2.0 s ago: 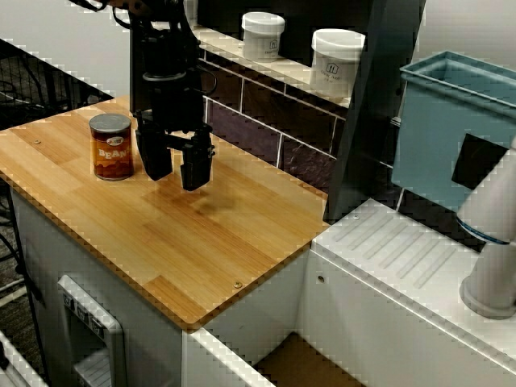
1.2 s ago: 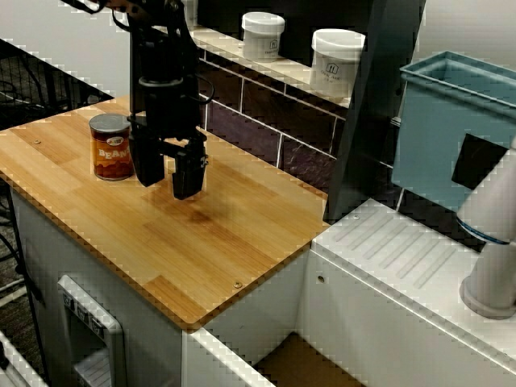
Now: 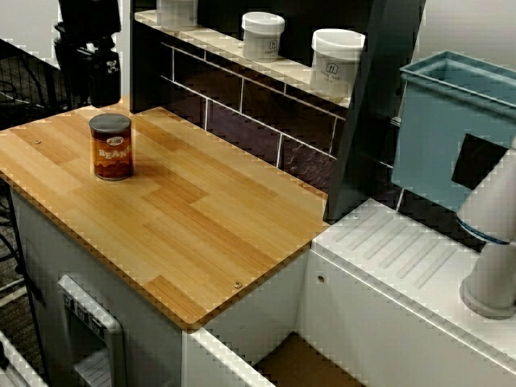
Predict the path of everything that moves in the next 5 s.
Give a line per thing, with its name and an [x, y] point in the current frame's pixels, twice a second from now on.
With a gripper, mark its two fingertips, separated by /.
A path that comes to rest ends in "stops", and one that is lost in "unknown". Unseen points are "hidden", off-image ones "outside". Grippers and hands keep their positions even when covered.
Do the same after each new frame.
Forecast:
orange can of beans: [112, 147] [112, 147] [112, 147] [110, 147] [105, 148] [105, 148] [105, 148] [108, 150] [132, 166] [160, 185] [181, 199]
black robot gripper: [79, 98]/[103, 105] [64, 101]/[87, 108] [64, 110]/[87, 119] [66, 106]/[89, 114] [64, 94]/[87, 102] [63, 102]/[84, 111] [62, 114]/[83, 123] [63, 131]/[83, 142] [82, 150]/[104, 162] [104, 169]/[129, 180] [119, 183]/[147, 196]

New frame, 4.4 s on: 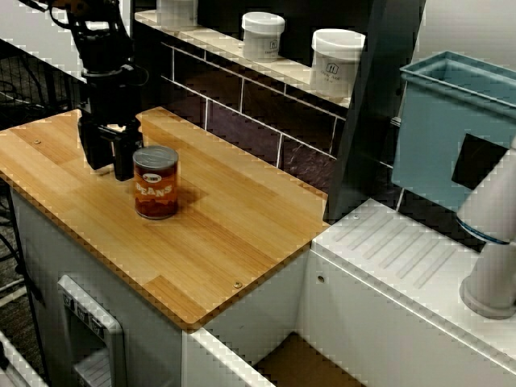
orange can of beans: [156, 182] [177, 196] [198, 210] [206, 216] [206, 216] [206, 216] [206, 216] [206, 216] [206, 216] [200, 214] [191, 212]
black robot gripper: [102, 166]/[126, 177] [116, 180]/[143, 192] [130, 194]/[161, 208] [148, 188]/[173, 202] [169, 169]/[182, 181] [189, 156]/[193, 169] [208, 173]/[214, 187] [228, 189]/[234, 205] [239, 204]/[239, 226] [243, 218]/[239, 245] [234, 216]/[227, 239]

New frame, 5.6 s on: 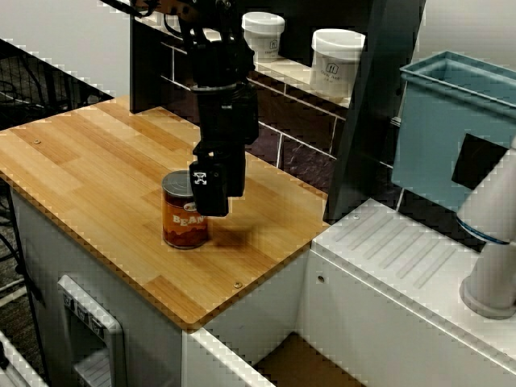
orange can of beans: [185, 210] [163, 198] [139, 189] [115, 176] [105, 157] [96, 142] [82, 131] stops
black robot gripper: [230, 196]/[213, 215] [204, 191]/[183, 207] [176, 187]/[152, 201] [152, 174]/[126, 188] [138, 145]/[113, 159] [126, 131]/[104, 143] [112, 119]/[93, 130] [118, 107]/[103, 115] [101, 88]/[97, 94] [71, 80]/[77, 86] [51, 89]/[64, 95]

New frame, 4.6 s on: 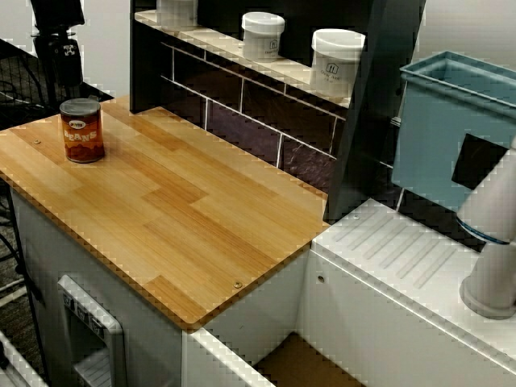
orange can of beans: [82, 131] [82, 131] [82, 131] [92, 134] [108, 140] [126, 145] [153, 149] stops
black robot gripper: [63, 81]/[72, 86] [48, 91]/[62, 97] [33, 101]/[52, 108] [37, 112]/[58, 121] [54, 125]/[75, 135] [73, 140]/[94, 151] [97, 162]/[119, 174] [88, 148]/[110, 159] [87, 138]/[110, 148] [100, 134]/[124, 144] [113, 131]/[138, 140]

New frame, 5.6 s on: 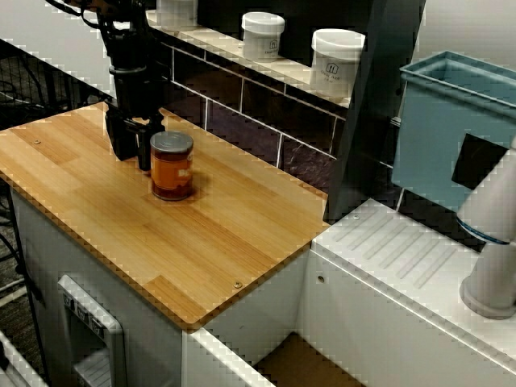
orange can of beans: [172, 165] [206, 190] [224, 203] [229, 206] [230, 206] [230, 206] [230, 206] [230, 208] [230, 210] [211, 209] [184, 208]
black robot gripper: [127, 157]/[150, 168] [151, 180]/[175, 193] [161, 193]/[186, 207] [155, 182]/[181, 195] [172, 167]/[199, 180] [205, 157]/[233, 171] [234, 157]/[264, 172] [239, 170]/[271, 186] [237, 186]/[270, 204] [217, 199]/[249, 217] [190, 191]/[222, 207]

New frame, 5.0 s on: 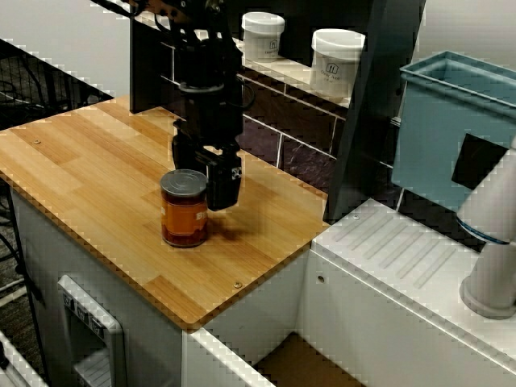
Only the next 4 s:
orange can of beans: [184, 208] [163, 206] [152, 205] stops
black robot gripper: [190, 191]/[222, 207] [170, 183]/[200, 198] [160, 168]/[188, 181] [157, 149]/[185, 158] [154, 142]/[180, 151] [160, 166]/[187, 177] [182, 197]/[207, 214] [186, 221]/[212, 242] [176, 239]/[204, 265]

